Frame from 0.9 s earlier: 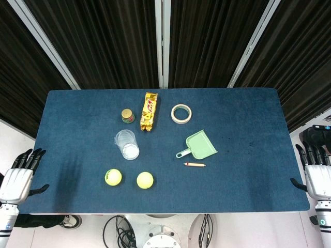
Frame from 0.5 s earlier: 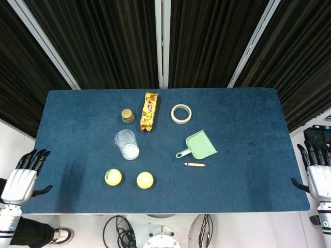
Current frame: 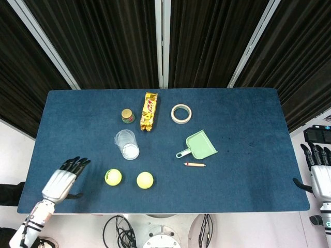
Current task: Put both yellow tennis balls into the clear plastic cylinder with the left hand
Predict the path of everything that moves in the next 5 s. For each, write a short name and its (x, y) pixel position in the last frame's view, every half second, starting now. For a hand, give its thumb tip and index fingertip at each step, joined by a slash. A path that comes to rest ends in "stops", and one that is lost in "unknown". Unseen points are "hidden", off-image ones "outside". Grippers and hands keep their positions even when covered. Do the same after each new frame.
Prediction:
yellow tennis ball: (113, 177) (113, 177) (113, 176) (108, 170) (95, 152) (111, 140) (125, 140) (128, 138) (130, 147) stops
left robot hand: (83, 194)/(90, 161) (100, 196)/(111, 164) (108, 192)/(117, 167) (105, 183)/(112, 161) (96, 163)/(98, 143) (113, 149)/(115, 130) (126, 149)/(129, 130) (126, 145)/(131, 114) (121, 144)/(126, 112) (98, 161)/(102, 134) (111, 182)/(120, 159)

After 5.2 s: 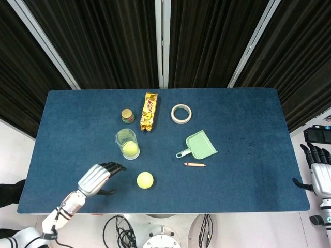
yellow tennis ball: (145, 180) (145, 180) (145, 180) (145, 179) (122, 167) (103, 142) (129, 142) (129, 139) (126, 137) (127, 145) (127, 145)
left robot hand: (116, 191)/(127, 169) (134, 192)/(148, 169) (139, 192)/(153, 170) (142, 188)/(152, 170) (120, 177)/(127, 158) (105, 152)/(108, 131) (130, 152)/(134, 132) (130, 149)/(135, 128) (126, 145)/(130, 123) (122, 147)/(129, 116) (113, 149)/(120, 118)
right robot hand: (293, 179)/(301, 144) (294, 179)/(303, 144) (294, 179)/(303, 145) (294, 179)/(303, 145) (290, 175)/(298, 141) (281, 171)/(289, 136) (278, 174)/(284, 139) (280, 174)/(286, 140) (280, 174)/(286, 140) (281, 174)/(287, 140) (284, 174)/(291, 140)

